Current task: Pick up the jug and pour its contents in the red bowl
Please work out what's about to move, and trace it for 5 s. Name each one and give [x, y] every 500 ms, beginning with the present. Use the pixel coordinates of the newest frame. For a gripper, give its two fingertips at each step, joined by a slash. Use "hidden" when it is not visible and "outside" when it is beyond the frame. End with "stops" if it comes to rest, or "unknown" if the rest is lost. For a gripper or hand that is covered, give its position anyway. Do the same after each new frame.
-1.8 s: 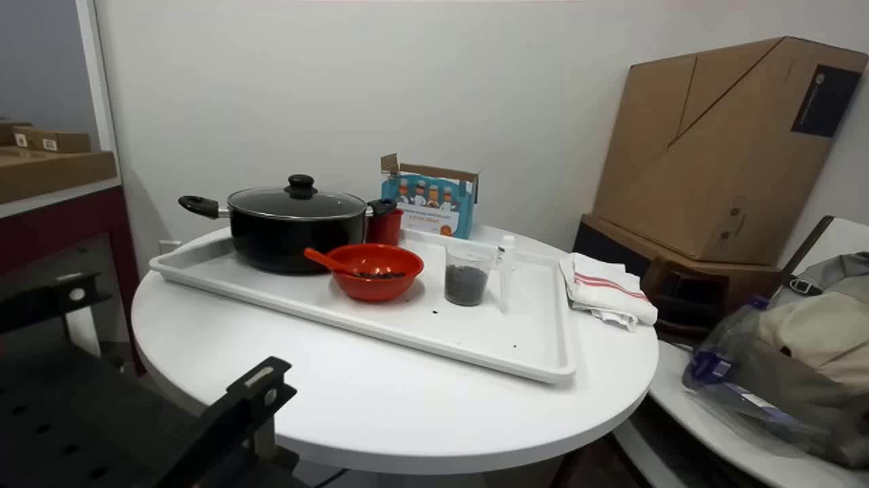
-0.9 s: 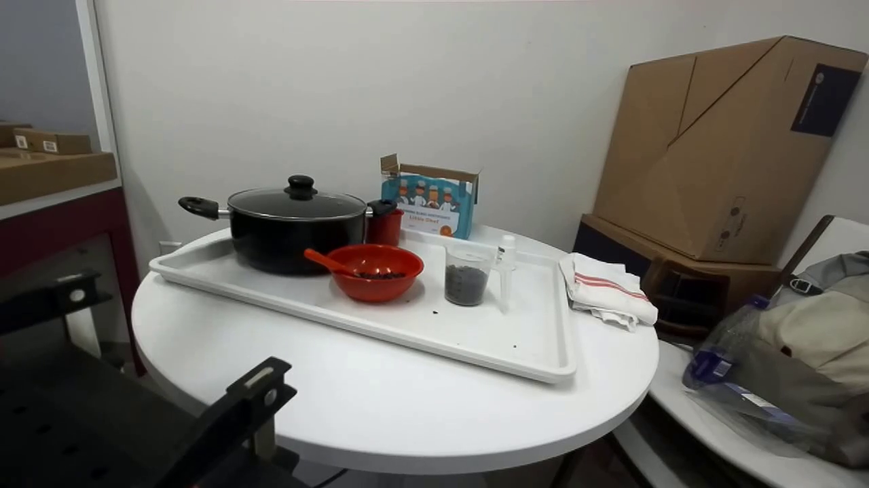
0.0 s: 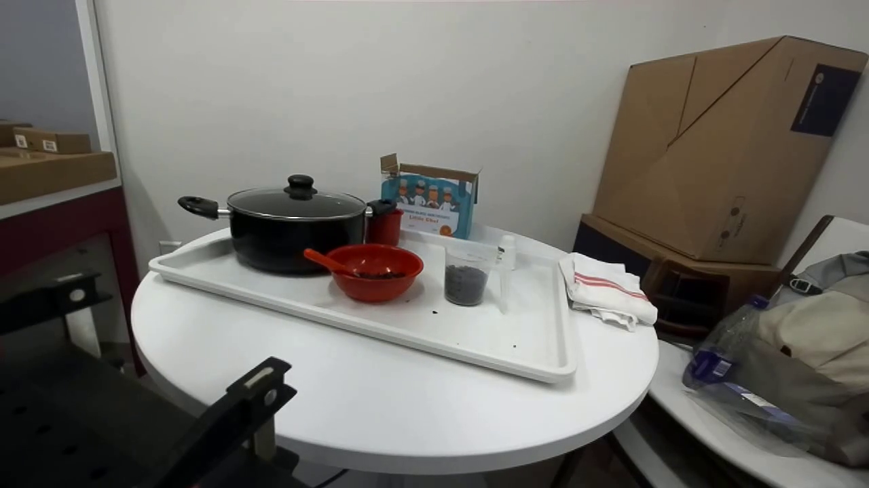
gripper: outside outside [633, 48]/[620, 25] [625, 87]/[634, 69] [607, 128]/[612, 114] [598, 158]/[602, 151] [574, 201]/[572, 202] [561, 217]/[549, 219] [544, 245]/[528, 247] [530, 259]/[513, 261] [529, 269]/[513, 277]

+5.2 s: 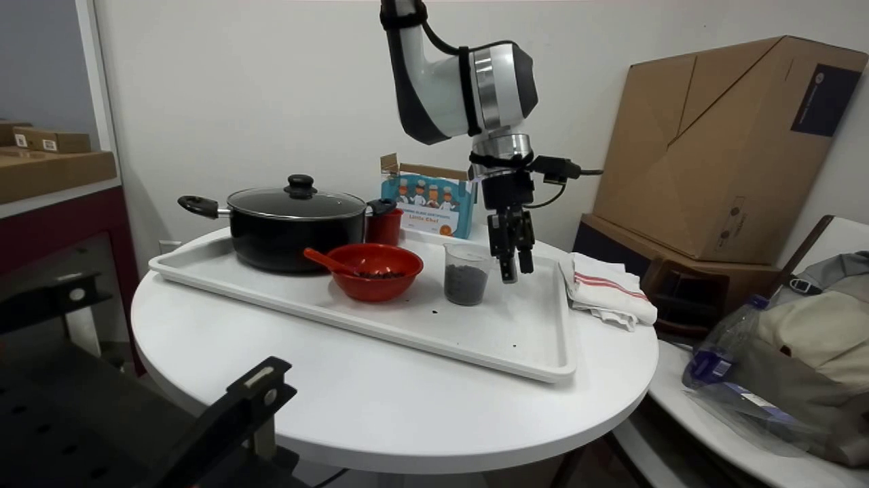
gripper: [527, 274]/[512, 284] [517, 277]/[499, 291] [514, 266]/[492, 278] [514, 265]/[491, 278] [513, 259]/[497, 267] [513, 236]/[492, 248] [524, 271]/[497, 284] [522, 269]/[494, 285] [514, 279]/[496, 288] [506, 283]/[498, 287] [500, 280]/[492, 284]

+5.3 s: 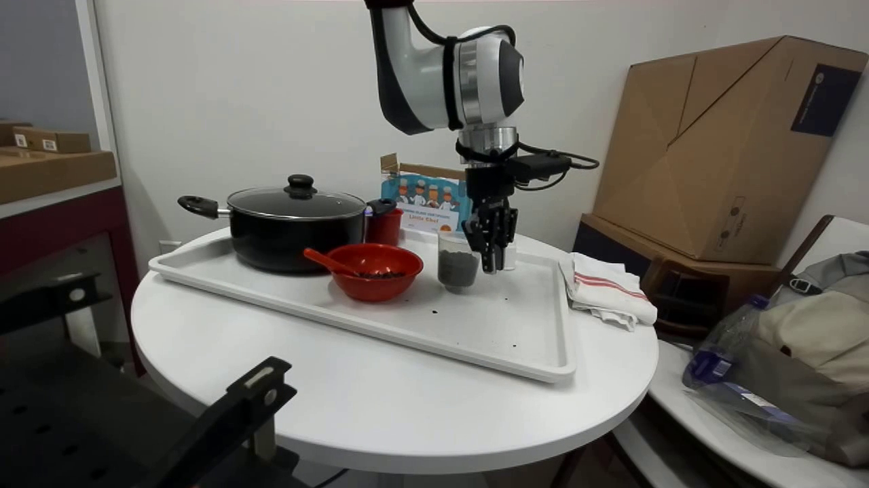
clear measuring jug with dark beans: [463, 259] [465, 231] [449, 221] [424, 226] [409, 222] [407, 220] [405, 220] [400, 218] [411, 208] [415, 200] [420, 191]
gripper: [498, 271]/[491, 275] [505, 233]/[500, 236] [491, 213]/[487, 216] [468, 211]/[464, 213] [446, 197]/[442, 200] [443, 183]/[441, 186] [431, 185]/[430, 186] [422, 180]/[422, 182] [427, 169]/[429, 171] [427, 162]/[429, 164] [427, 149]/[431, 150]

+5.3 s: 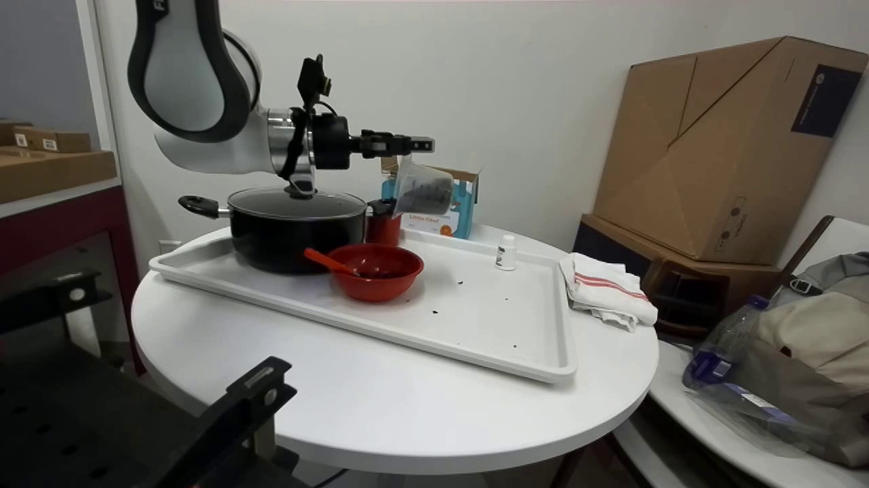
clear measuring jug with dark beans: [422, 187] [424, 191] [428, 212] [447, 231] [439, 239] [429, 234] [455, 227] [483, 225] [495, 242] [500, 265] [504, 290]
gripper: [428, 144]/[432, 146] [430, 145]/[433, 146] [440, 169]/[441, 171] [471, 192]/[470, 196] [474, 210]/[470, 216] [466, 222]/[458, 228] [493, 225]/[482, 230] [520, 237]/[507, 241] [530, 268]/[516, 269] [530, 279]/[516, 280] [539, 310]/[526, 312]

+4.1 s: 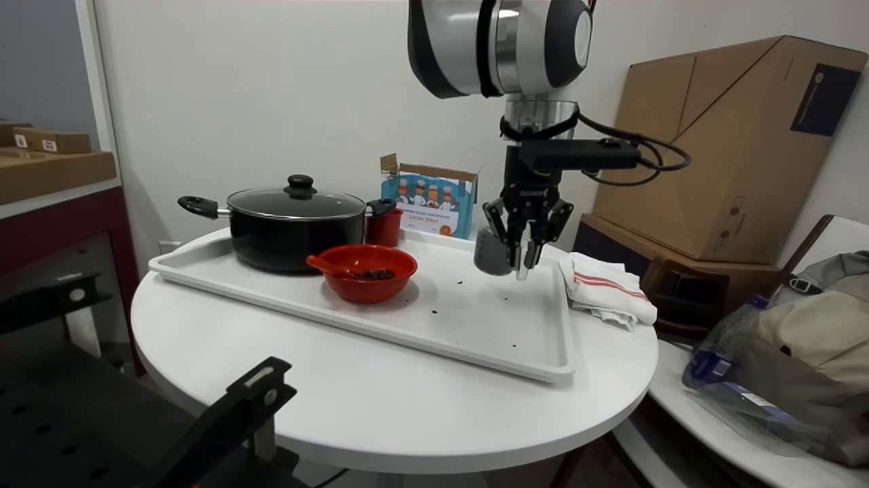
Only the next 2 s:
clear measuring jug with dark beans: [497, 244] [501, 269] [503, 290] [499, 288] [494, 286]
gripper: [528, 269]/[514, 270] [531, 282]/[517, 283] [540, 313]/[526, 315] [544, 295]/[513, 302] [522, 240]/[474, 246]

